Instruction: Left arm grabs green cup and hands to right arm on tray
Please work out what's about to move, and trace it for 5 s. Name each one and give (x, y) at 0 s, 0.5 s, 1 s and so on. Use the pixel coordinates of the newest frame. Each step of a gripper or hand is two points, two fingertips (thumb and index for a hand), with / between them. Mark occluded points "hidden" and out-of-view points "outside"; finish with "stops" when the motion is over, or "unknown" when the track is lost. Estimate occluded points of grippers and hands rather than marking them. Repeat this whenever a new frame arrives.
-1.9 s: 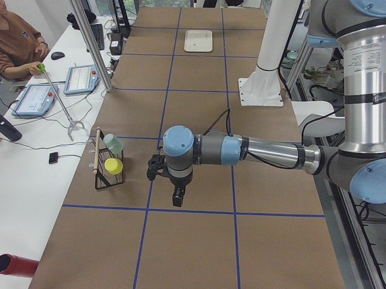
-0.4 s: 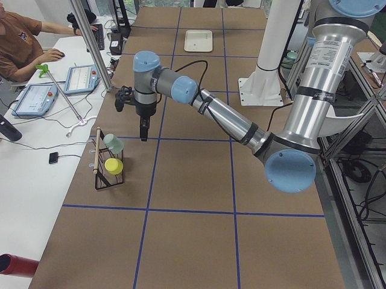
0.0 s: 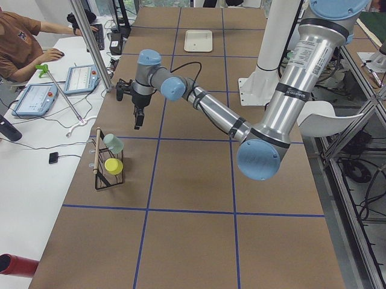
pale green cup: (113, 143) (113, 143) (113, 143) (113, 143) (113, 143) (113, 143) (113, 143) (113, 143) (113, 142) (111, 138) (109, 133)
hand on the right: (91, 33)/(98, 30) (91, 33)/(99, 30) (92, 33)/(99, 30) (92, 33)/(99, 30) (92, 33)/(99, 30) (92, 33)/(100, 30) (92, 33)/(100, 30) (88, 35)/(95, 34) (81, 40)/(86, 42) stops
robot's left gripper: (136, 129)/(136, 116) (116, 135)/(115, 122) (111, 143)/(111, 130) (110, 146)/(110, 133) (110, 145)/(110, 133) (112, 145)/(111, 133) (112, 146)/(112, 135) (111, 147)/(110, 137) (110, 147)/(109, 136) (110, 147)/(110, 136) (107, 143)/(107, 134)

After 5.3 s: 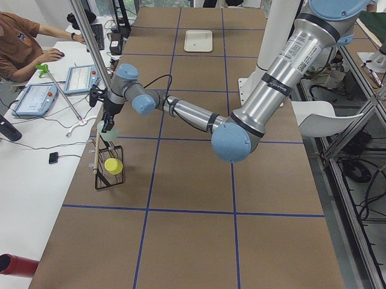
pale green cup: (108, 131) (115, 109) (121, 87) (131, 68) (143, 51) (156, 34) (164, 26) (167, 26) (171, 25) (178, 25) (186, 25)
robot's left gripper: (104, 133)/(104, 123) (102, 105)/(101, 95) (112, 90)/(107, 78) (137, 75)/(130, 63) (159, 61)/(151, 50) (164, 40)/(157, 30) (167, 37)/(159, 28) (173, 37)/(165, 29) (175, 37)/(167, 29) (183, 36)/(175, 29) (190, 35)/(182, 28)
robot's right gripper: (189, 1)/outside (187, 0)/outside (171, 3)/outside (160, 9)/(163, 8) (159, 9)/(164, 14) (166, 10)/(169, 18) (173, 7)/(175, 17) (184, 5)/(183, 18) (187, 4)/(186, 18) (187, 6)/(186, 19) (187, 7)/(187, 20)

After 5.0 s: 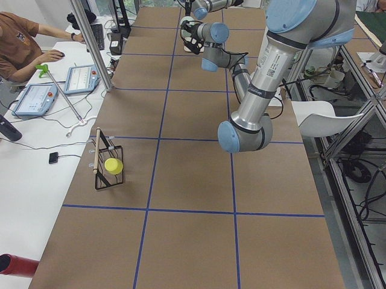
pale green cup: (187, 25) (188, 25) (190, 25) (191, 25) (191, 25) (191, 25) (189, 25) (183, 25) (175, 25) (165, 22) (163, 19)
hand on the right: (80, 41)/(84, 43) (80, 41)/(84, 43) (80, 41)/(84, 43) (80, 41)/(84, 43) (80, 41)/(84, 43) (80, 41)/(84, 43) (80, 41)/(84, 43) (80, 41)/(84, 43) (80, 41)/(84, 43) (80, 41)/(84, 43) (64, 42)/(68, 45)
robot's left gripper: (190, 35)/(182, 28) (194, 35)/(186, 28) (195, 34)/(187, 27) (195, 35)/(187, 28) (195, 34)/(187, 27) (195, 34)/(187, 26) (196, 34)/(187, 26) (198, 35)/(186, 24) (198, 37)/(187, 26) (197, 49)/(190, 34) (185, 64)/(183, 48)
robot's right gripper: (187, 8)/(187, 20) (186, 10)/(186, 21) (188, 12)/(187, 23) (188, 13)/(188, 23) (188, 14)/(188, 23) (188, 16)/(188, 23) (188, 19)/(188, 21) (188, 20)/(188, 20) (180, 19)/(180, 19) (164, 19)/(164, 19) (163, 13)/(163, 13)

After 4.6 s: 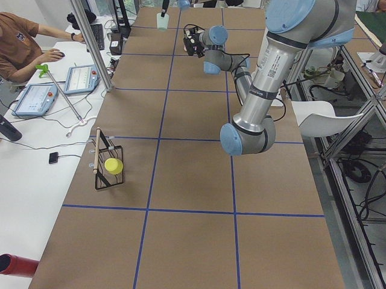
pale green cup: (162, 22) (164, 19) (168, 17) (177, 17) hidden hidden hidden hidden hidden hidden (202, 36)
hand on the left: (58, 51)/(65, 54) (50, 48)/(57, 51) (41, 50)/(47, 52) (33, 63)/(37, 64) outside outside outside outside outside outside outside
hand on the right: (80, 41)/(84, 43) (60, 42)/(65, 45) (41, 49)/(44, 53) (29, 66)/(27, 72) outside outside outside outside outside outside outside
robot's left gripper: (195, 52)/(190, 36) (182, 66)/(180, 50) (175, 75)/(174, 61) (171, 88)/(171, 74) (169, 94)/(170, 80) (169, 95)/(170, 81) (169, 96)/(170, 81) (169, 96)/(169, 82) (169, 97)/(169, 83) (166, 130)/(171, 115) (168, 186)/(176, 165)
robot's right gripper: (163, 18)/(163, 18) (164, 13)/(164, 13) (167, 17)/(167, 16) (180, 18)/(180, 18) (193, 25)/(193, 24) (198, 31)/(198, 31) (200, 34)/(199, 34) (200, 35)/(198, 33) (195, 22)/(191, 16) (190, 12)/(188, 6) (191, 10)/(189, 4)

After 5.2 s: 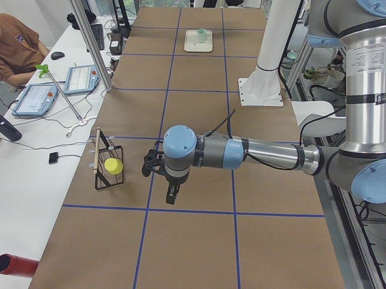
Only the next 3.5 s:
robot's left gripper: (171, 197)/(178, 176) (175, 204)/(178, 181) (175, 204)/(177, 182) (178, 209)/(180, 187) (180, 213)/(182, 191) stops

